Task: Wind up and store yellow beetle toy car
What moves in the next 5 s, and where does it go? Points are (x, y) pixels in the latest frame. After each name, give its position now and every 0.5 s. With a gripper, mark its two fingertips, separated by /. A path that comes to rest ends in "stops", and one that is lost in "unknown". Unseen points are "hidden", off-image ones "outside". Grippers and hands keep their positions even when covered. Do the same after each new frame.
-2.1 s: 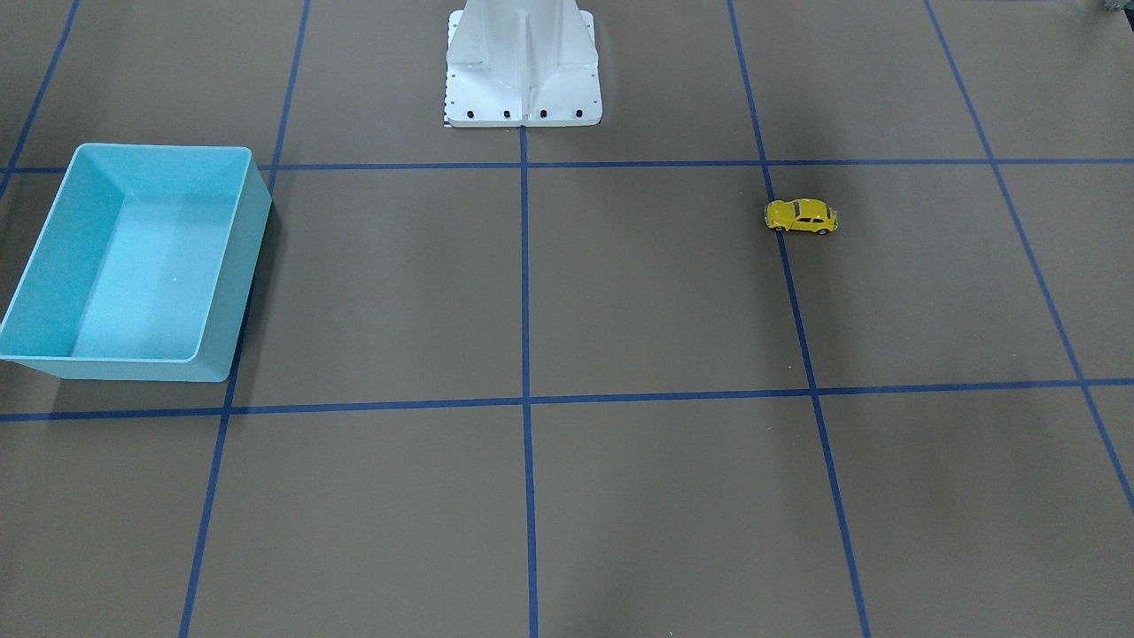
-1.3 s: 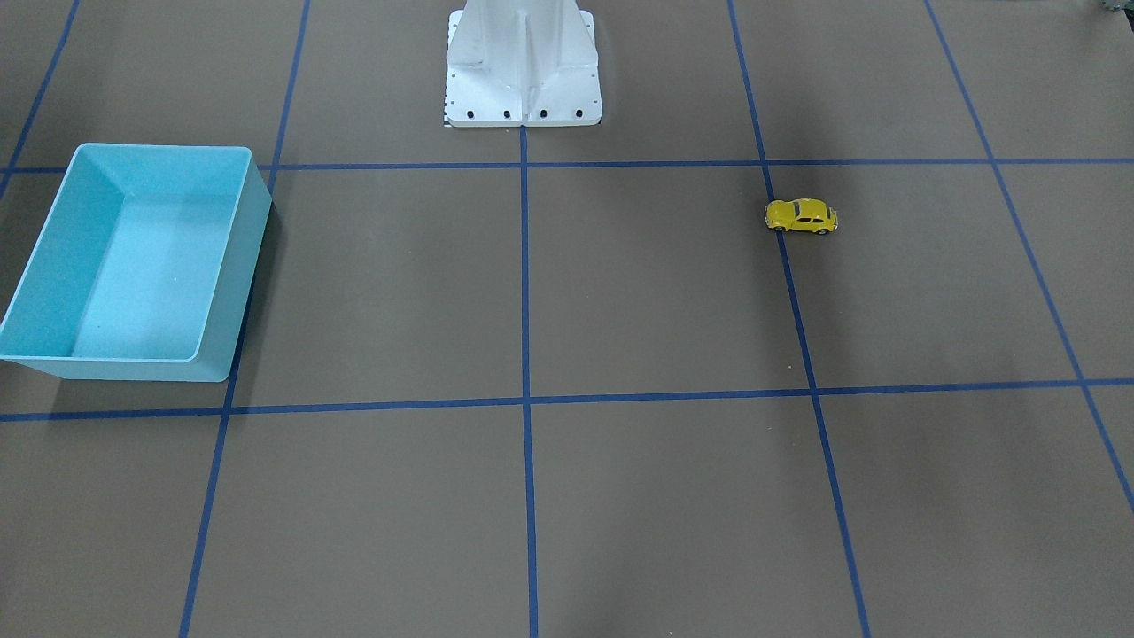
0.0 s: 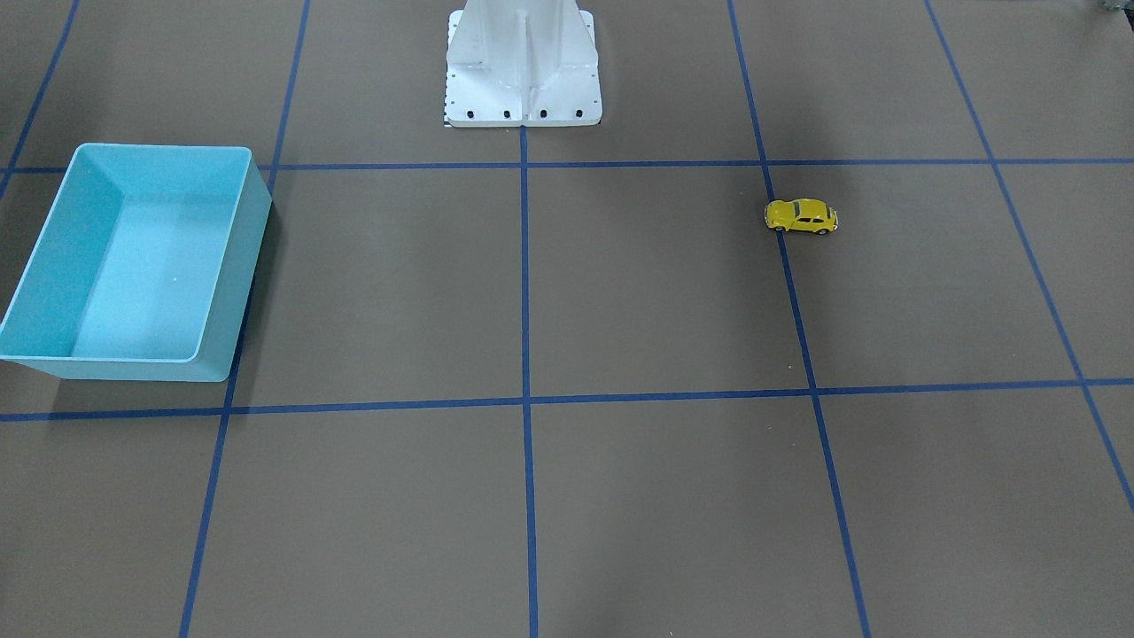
robot's left gripper: outside (1127, 205)/(1055, 174) (986, 213)/(926, 170) (858, 191)/(821, 144) (814, 157)/(792, 114) (808, 162)/(799, 117) (806, 182)/(799, 136) (799, 208)/(793, 161) (781, 225)/(776, 178) (781, 229)/(776, 182) (787, 231)/(782, 187)

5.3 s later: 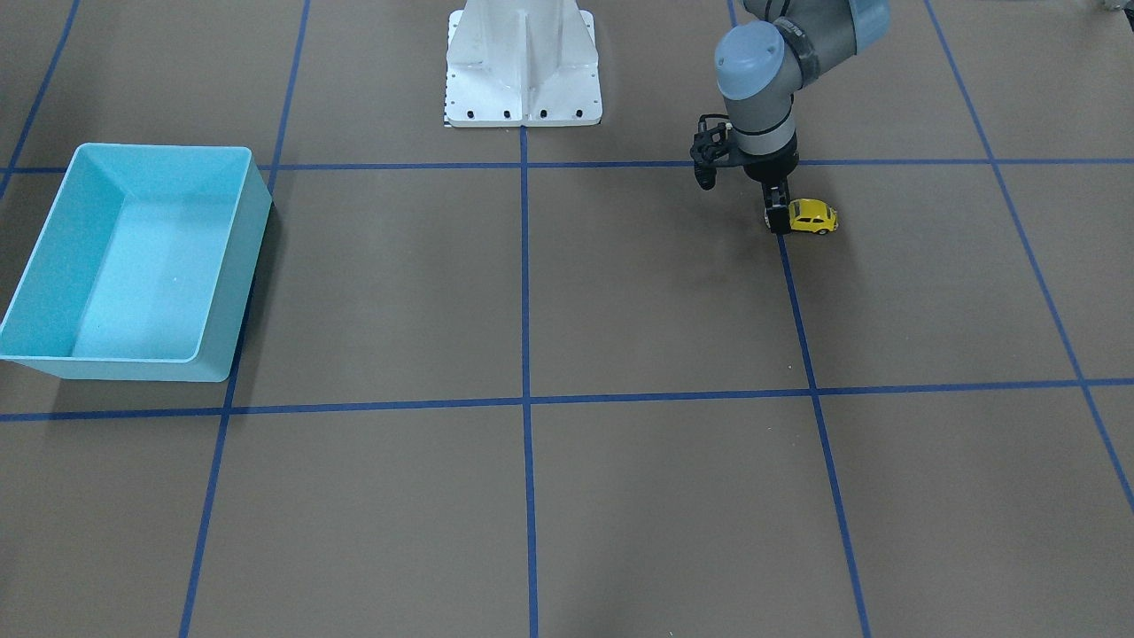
yellow beetle toy car: (801, 216) (801, 216) (801, 216) (807, 218) (813, 219) (825, 227) (815, 248) (804, 269) (799, 291) (792, 305) (783, 305)
robot's left gripper: (784, 232)/(781, 189) (785, 235)/(781, 193) (786, 235)/(783, 194) (782, 233)/(780, 200) (779, 227)/(777, 202) (809, 243)/(802, 218) (797, 265)/(790, 238) (786, 290)/(780, 262) (782, 316)/(776, 287) (776, 319)/(770, 289) (768, 319)/(763, 290)

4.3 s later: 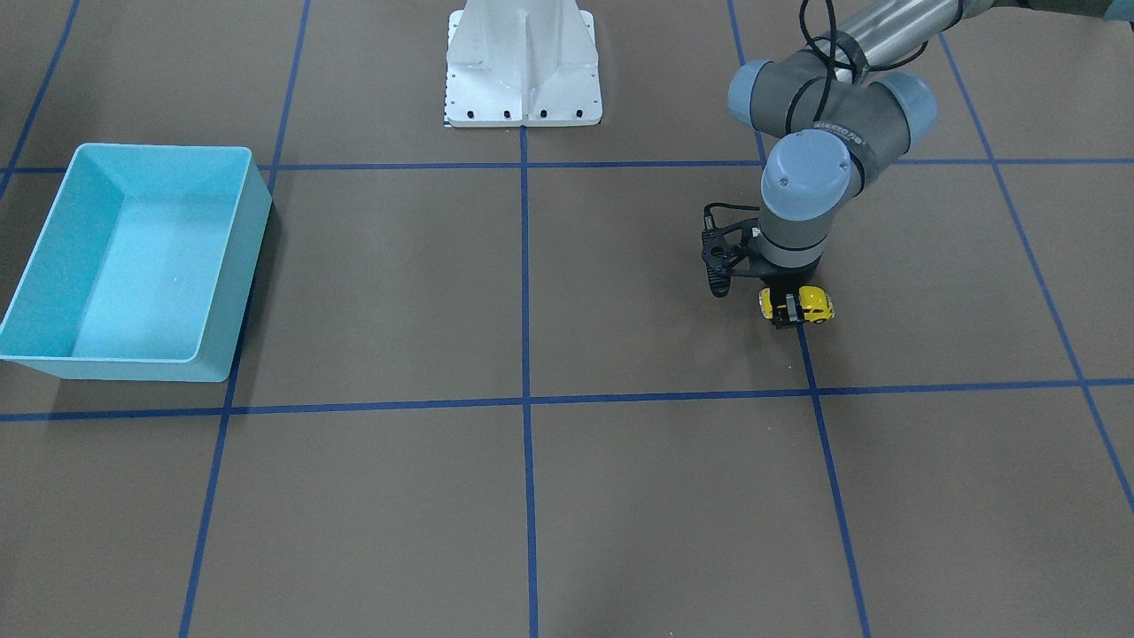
yellow beetle toy car: (796, 305) (787, 305) (782, 305) (780, 306) (779, 307) (787, 307) (793, 302) (800, 299) (807, 297) (818, 296) (830, 295)
robot's left gripper: (779, 320)/(773, 291) (772, 319)/(766, 289) (764, 320)/(759, 291) (761, 321)/(757, 291) (761, 322)/(757, 293) (768, 320)/(764, 292) (774, 317)/(770, 289) (780, 312)/(776, 284) (791, 310)/(787, 282) (800, 309)/(797, 281) (810, 308)/(807, 280)

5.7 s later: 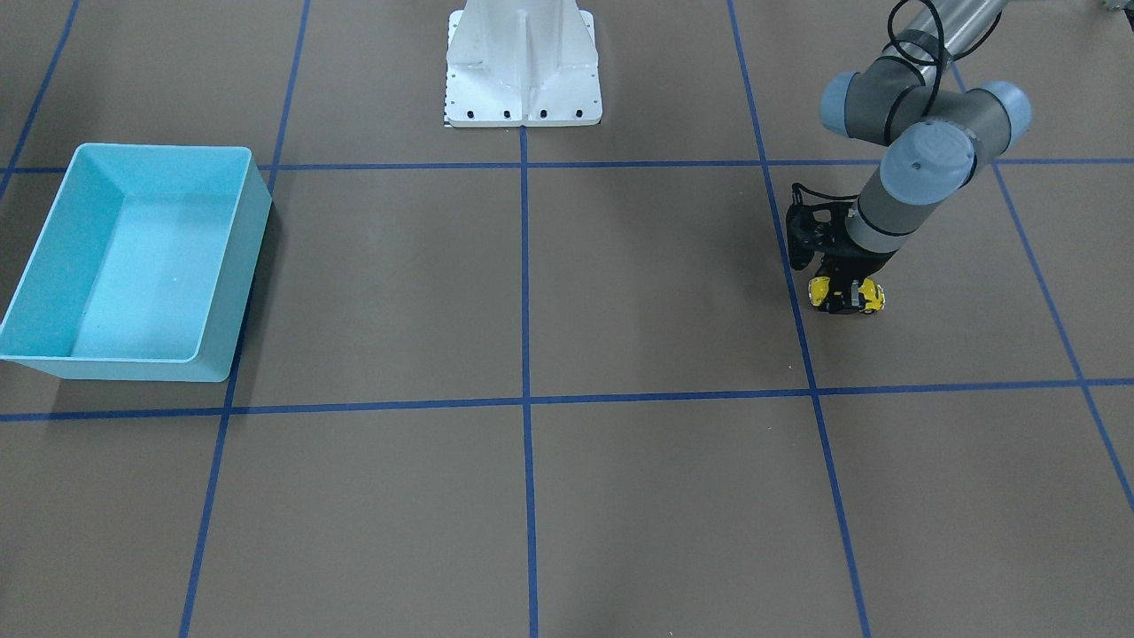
yellow beetle toy car: (847, 294) (856, 294) (865, 294) (857, 294) (830, 293) (635, 277) (507, 266) (421, 258) (335, 251) (305, 248) (305, 248)
robot's left gripper: (825, 308)/(822, 281) (834, 309)/(832, 281) (843, 308)/(841, 280) (850, 310)/(847, 282) (857, 319)/(852, 270) (858, 320)/(853, 269) (864, 322)/(857, 270) (881, 328)/(872, 276) (975, 341)/(929, 292) (1132, 330)/(1051, 304) outside
robot's right gripper: outside outside outside outside outside outside outside outside outside outside (48, 147)/outside

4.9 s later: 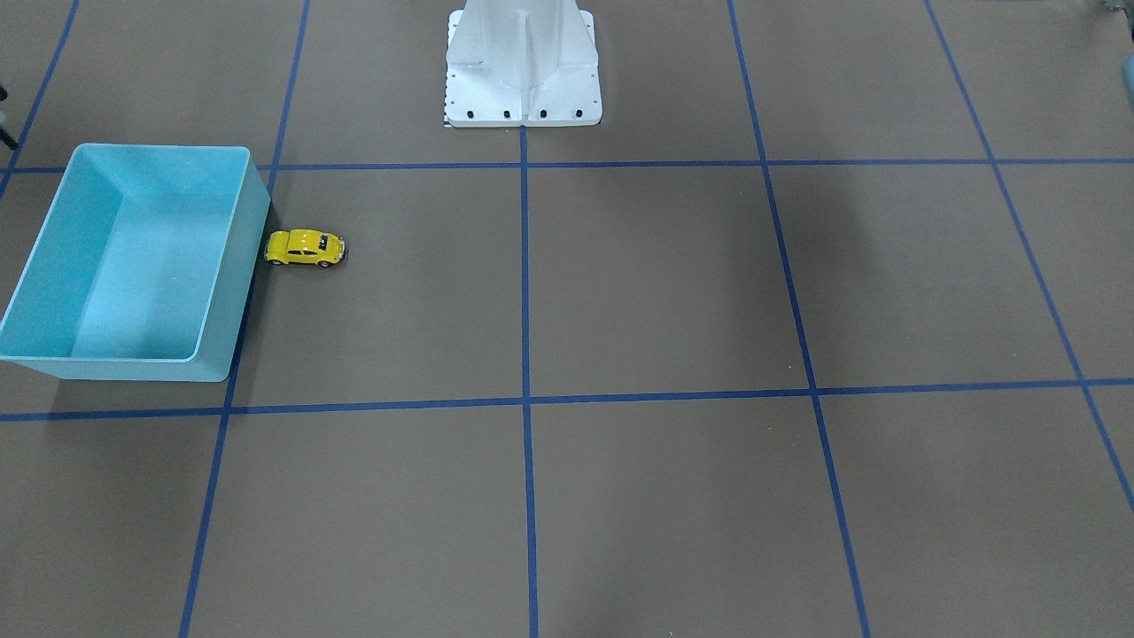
yellow beetle toy car: (305, 248) (305, 248) (305, 248) (305, 248) (305, 248) (305, 248) (309, 244) (313, 240) (266, 217) (204, 189) (174, 191)
robot's right gripper: (10, 154)/outside (142, 155)/(84, 209) (253, 168)/(228, 221) (289, 192)/(274, 243) (301, 208)/(288, 258) (303, 214)/(291, 263) (311, 222)/(300, 269) (315, 233)/(309, 257) (329, 228)/(322, 253) (235, 175)/(227, 203) (151, 187)/(146, 214)

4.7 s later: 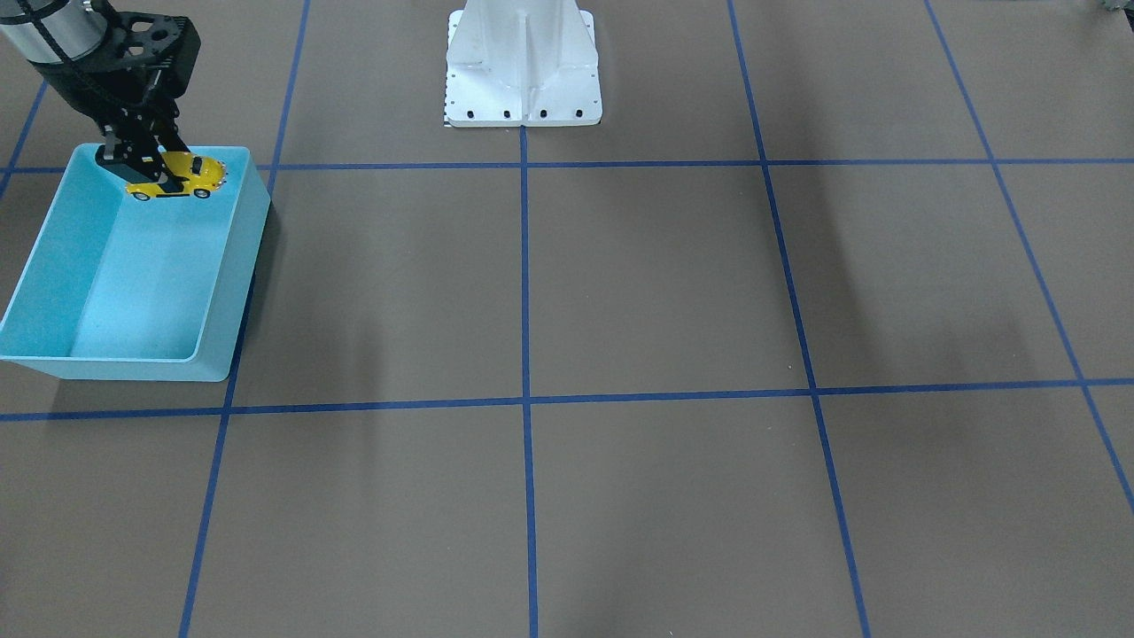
yellow beetle toy car: (175, 175) (173, 205) (170, 234) (167, 264) (171, 270) stops
robot's right gripper: (179, 165)/(172, 193) (144, 211)/(139, 238) (135, 237)/(130, 264) (165, 252)/(160, 278) (176, 241)/(169, 277) (172, 217)/(153, 272) (58, 217)/outside outside outside stops

